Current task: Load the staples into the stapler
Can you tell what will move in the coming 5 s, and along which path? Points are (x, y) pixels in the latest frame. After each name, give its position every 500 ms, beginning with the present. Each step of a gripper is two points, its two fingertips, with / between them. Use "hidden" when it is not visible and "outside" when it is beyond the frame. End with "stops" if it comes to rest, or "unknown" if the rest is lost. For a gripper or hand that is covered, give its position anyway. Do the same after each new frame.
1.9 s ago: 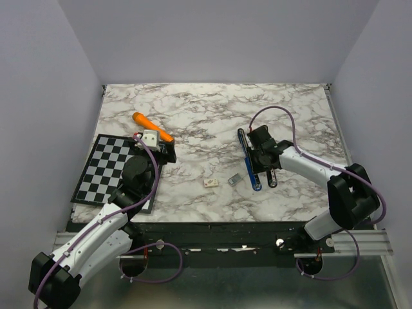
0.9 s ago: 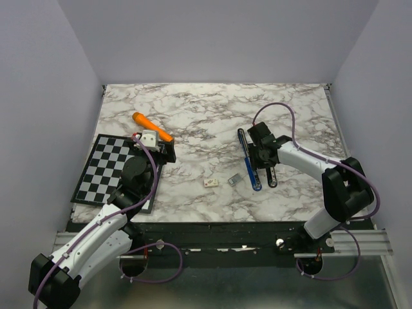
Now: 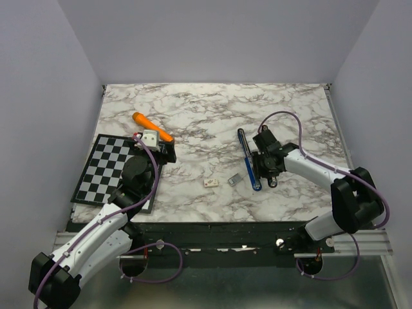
robot's left gripper: (149, 137)/(172, 139) (149, 137)/(172, 139) (149, 137)/(173, 140) (150, 137)/(173, 140) (150, 137)/(173, 140) (153, 137)/(176, 141) (165, 140)/(186, 147) (203, 148)/(219, 156) (234, 161)/(245, 164) (239, 170)/(246, 171) (241, 171)/(248, 172)
robot's right gripper: (256, 178)/(266, 177) (257, 180)/(266, 179) (249, 183)/(260, 182) (237, 175)/(252, 173) (235, 133)/(255, 132) (239, 132)/(251, 132) (243, 137)/(249, 137) (250, 133)/(256, 133) (251, 134)/(257, 134) (252, 137)/(257, 137) (254, 130)/(260, 131)

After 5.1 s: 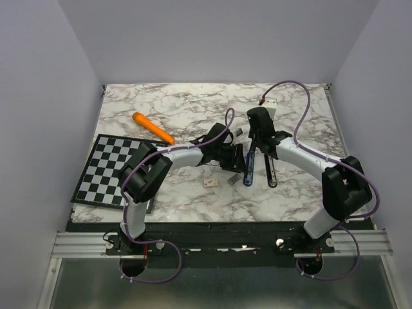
robot's left gripper: (241, 171)/(248, 171) (242, 172)/(249, 171) (245, 169)/(250, 169) (248, 168)/(249, 167) (249, 166)/(250, 166) (249, 163)/(249, 163) (244, 167)/(248, 165) (233, 164)/(242, 161) (189, 135)/(207, 136) (157, 143)/(179, 144) (159, 144)/(180, 146)
robot's right gripper: (255, 129)/(260, 129) (255, 124)/(260, 125) (255, 122)/(260, 123) (254, 124)/(259, 125) (250, 135)/(255, 136) (254, 160)/(254, 160) (256, 163)/(256, 163) (251, 158)/(264, 159) (244, 159)/(257, 161) (248, 164)/(254, 165) (247, 164)/(253, 165)

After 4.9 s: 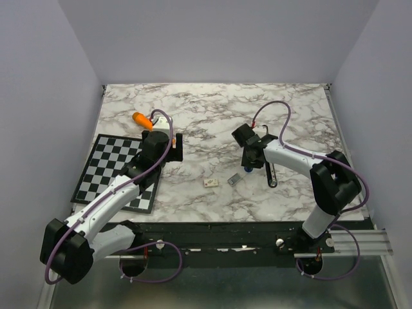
blue stapler: (249, 156) (242, 146) (237, 142) stops
robot's left gripper: (158, 144)/(179, 146) (158, 143)/(179, 146) (156, 141)/(178, 143) (151, 133)/(174, 134) stops
robot's right gripper: (247, 165)/(253, 166) (241, 153)/(246, 152) (231, 145)/(245, 142) (235, 167)/(245, 161) (231, 178)/(236, 175) (231, 182)/(235, 179) (233, 183)/(236, 180) (235, 181)/(237, 179) (234, 182)/(237, 180) (236, 180)/(236, 179) (235, 174)/(237, 172)

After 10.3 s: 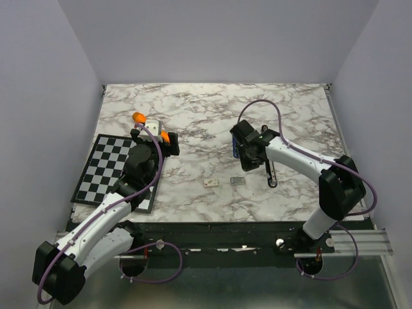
robot's right gripper: (247, 169)/(248, 169) (256, 171)/(261, 170) (255, 178)/(262, 175) (255, 177)/(260, 174) (254, 178)/(258, 175) (254, 179)/(259, 176) (256, 184)/(262, 181) (257, 183)/(262, 181) (255, 181)/(259, 180) (256, 180)/(259, 179) (257, 177)/(258, 177)

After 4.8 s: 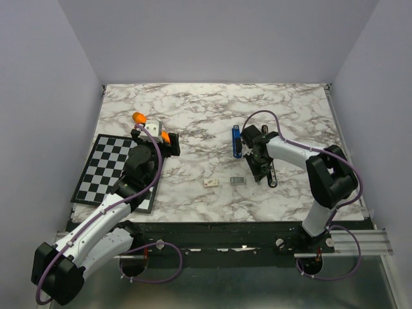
robot's right gripper: (257, 180)/(259, 179) (259, 171)/(260, 170) (271, 158)/(273, 158) (272, 162)/(274, 162) (272, 162)/(274, 162) (272, 164)/(273, 164) (270, 165)/(274, 164) (268, 165)/(275, 164) (264, 160)/(271, 160) (263, 163)/(271, 163) (263, 172)/(271, 172)

